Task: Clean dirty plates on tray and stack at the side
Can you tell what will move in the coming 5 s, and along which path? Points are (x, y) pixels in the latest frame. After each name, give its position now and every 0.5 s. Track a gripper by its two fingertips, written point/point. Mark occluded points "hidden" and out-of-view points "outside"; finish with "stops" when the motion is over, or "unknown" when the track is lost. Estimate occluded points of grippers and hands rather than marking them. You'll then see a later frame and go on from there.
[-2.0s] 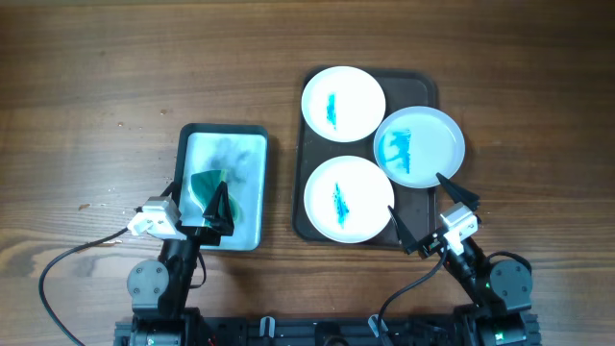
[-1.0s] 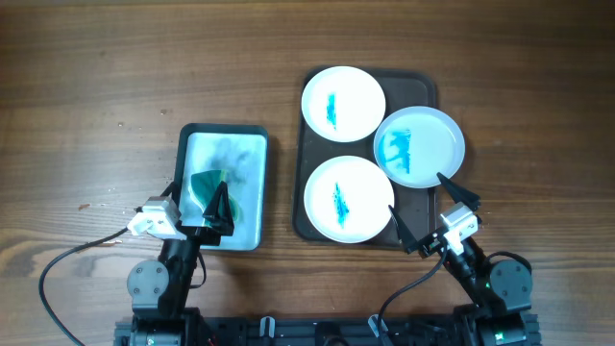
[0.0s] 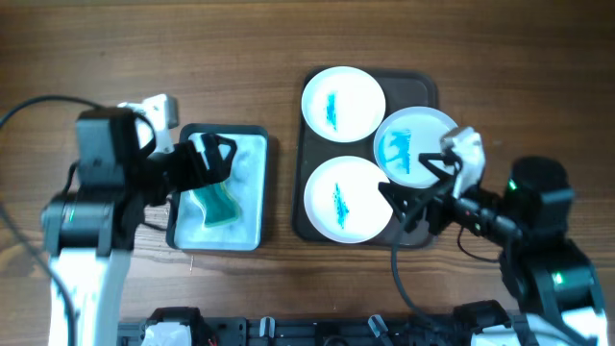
green and yellow sponge: (214, 198) (215, 200) (215, 201) (216, 201) (216, 202) (215, 200) (237, 190) (296, 170) (336, 185) stops
robot's left gripper: (186, 157)/(233, 146) (197, 213)/(237, 190) (219, 215)/(224, 213) (197, 194)/(221, 183) (194, 186)/(219, 176) (214, 196)/(214, 196) (217, 162)/(217, 162) (292, 153)/(292, 153) (349, 183)/(349, 183) (327, 178)/(327, 178) (361, 201)/(361, 201)
robot's right gripper: (381, 185)/(418, 158) (381, 189)/(405, 181) (381, 189)/(406, 181) (382, 188)/(406, 181) (382, 190)/(407, 184) (395, 198)/(415, 201) (391, 194)/(409, 198) (384, 195)/(384, 195) stops

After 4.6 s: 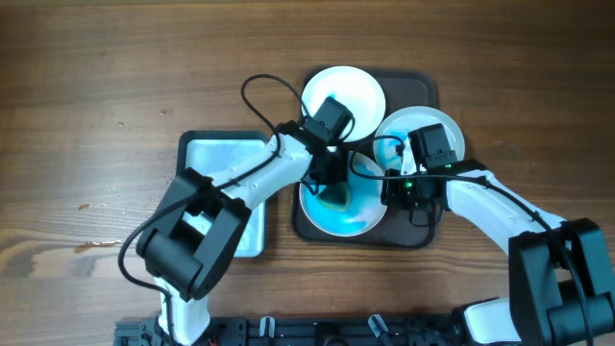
white plate: (344, 193) (344, 190) (344, 187) (343, 188) (341, 198) (341, 198) (341, 198) (348, 199) (286, 159) (231, 157) (223, 133)
green and yellow sponge: (333, 190) (335, 184) (336, 178) (337, 184) (339, 207) (313, 195) (257, 165) (224, 208) (219, 202) stops
robot's left gripper: (339, 177)/(339, 177) (347, 204)/(347, 204) (306, 188)/(307, 188) (368, 180)/(368, 180) (344, 200)/(344, 200) (304, 187)/(305, 187) (250, 158)/(250, 158) (200, 196)/(227, 184) (149, 182)/(190, 149) (126, 210)/(167, 173) (126, 210)/(167, 173)
robot's right gripper: (384, 197)/(385, 197) (384, 198)/(384, 198) (383, 198)/(383, 198) (384, 198)/(384, 198) (383, 199)/(383, 199) (383, 199)/(383, 199) (383, 199)/(383, 199) (391, 208)/(392, 208) (333, 149)/(334, 149) (275, 141)/(275, 141) (262, 125)/(262, 125)

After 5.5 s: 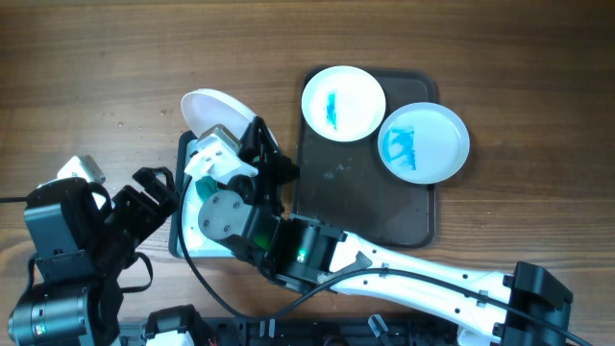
white plate: (229, 130) (225, 141) (222, 152) (224, 142) (229, 131) (273, 113) (377, 67) (463, 94) (512, 154) (485, 153) (487, 153)
robot's right gripper: (258, 119)/(258, 119) (259, 120)/(259, 120) (257, 140)/(257, 140) (262, 113)/(262, 112) (249, 118)/(249, 118) (252, 117)/(252, 117) (326, 76)/(326, 76) (591, 149)/(591, 149) (529, 190)/(529, 190) (478, 121)/(505, 134) (461, 142)/(462, 142)

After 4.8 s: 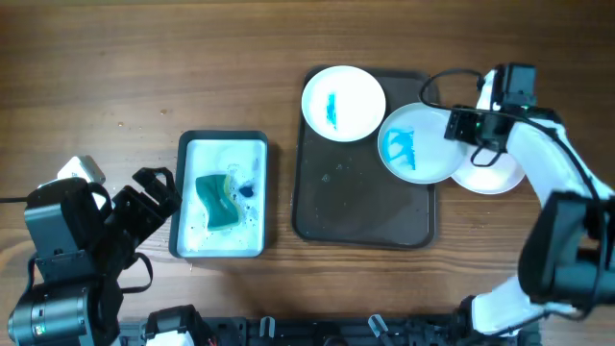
pale blue plate: (424, 143) (419, 138) (378, 179) (362, 195) stops
green and yellow sponge: (219, 202) (219, 202) (219, 202) (219, 202) (223, 207) (223, 208) (220, 206) (221, 208) (222, 211) (219, 198) (219, 176)
robot's left gripper: (126, 210)/(167, 173) (126, 210)/(167, 173) (124, 204)/(165, 168) (178, 201)/(214, 177) (220, 220)/(233, 213) (217, 218)/(230, 211) (210, 189)/(210, 188) (196, 190)/(220, 182) (216, 203)/(216, 203) (209, 164)/(209, 164) (208, 166)/(208, 166)
robot's right gripper: (449, 126)/(479, 134) (463, 145)/(463, 145) (399, 200)/(410, 202) (408, 165)/(424, 167) (408, 169)/(425, 171) (409, 172)/(424, 174) (409, 172)/(424, 174) (409, 172)/(424, 174) (408, 172)/(426, 174) (413, 180)/(420, 181) (390, 186)/(402, 188)

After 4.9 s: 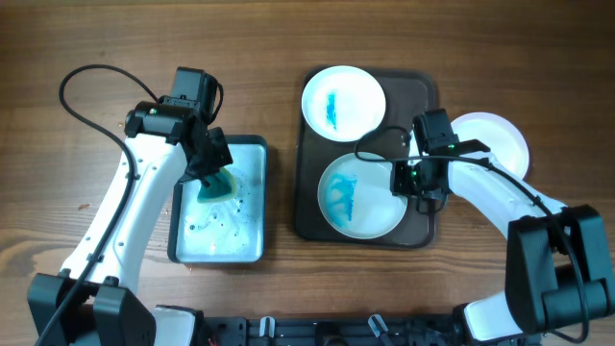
pale blue plate: (362, 195) (349, 185) (348, 185) (346, 184) (346, 180) (346, 177) (345, 176) (343, 180) (342, 183) (342, 190) (339, 196)
green and yellow sponge: (215, 180) (236, 163) (347, 171) (328, 181) (327, 178) (327, 175) (326, 173) (322, 178) (332, 185) (348, 200) (332, 207)
robot's left gripper: (208, 166)/(208, 166) (230, 153)/(231, 153) (347, 163)/(348, 163) (316, 165)/(317, 165) (370, 191)/(370, 191) (303, 181)/(304, 181) (348, 160)/(348, 160) (345, 172)/(345, 172) (311, 176)/(311, 176) (367, 201)/(367, 201) (322, 205)/(322, 205)
robot's right gripper: (392, 187)/(404, 189) (389, 180)/(389, 180) (388, 181)/(389, 181) (386, 183)/(386, 183) (385, 185)/(385, 185) (382, 187)/(382, 187) (386, 185)/(386, 185) (385, 185)/(385, 185) (382, 186)/(382, 186) (384, 189)/(384, 189) (380, 192)/(380, 193)

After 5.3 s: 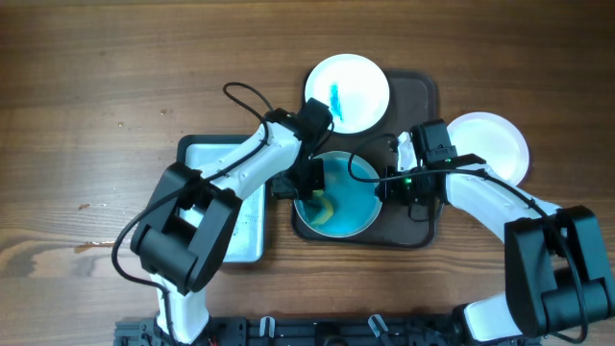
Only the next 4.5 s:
pale blue plate: (338, 194) (338, 191) (350, 191) (313, 170) (241, 166) (229, 156) (223, 149) stops
green and yellow sponge: (314, 201) (274, 187) (218, 203) stops
robot's left gripper: (304, 198)/(304, 198) (269, 178)/(269, 178) (204, 193)/(217, 188) (149, 180)/(195, 150) (130, 190)/(176, 157) stops
robot's right gripper: (379, 192)/(379, 192) (380, 192)/(380, 192) (392, 199)/(392, 199) (358, 162)/(358, 161) (285, 151)/(285, 150) (268, 146)/(268, 146) (253, 141)/(253, 140) stops

